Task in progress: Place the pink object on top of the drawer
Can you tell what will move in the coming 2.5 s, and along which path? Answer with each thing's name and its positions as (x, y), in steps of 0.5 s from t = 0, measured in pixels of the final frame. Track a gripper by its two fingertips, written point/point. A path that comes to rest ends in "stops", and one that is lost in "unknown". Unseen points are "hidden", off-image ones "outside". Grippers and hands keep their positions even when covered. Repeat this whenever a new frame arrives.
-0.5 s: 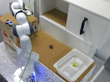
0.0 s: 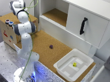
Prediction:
gripper: (23, 18)/(20, 17) (24, 18)/(22, 18) (25, 18)/(24, 17) (26, 18)/(24, 16) (27, 18)/(24, 15) (32, 18)/(28, 16)

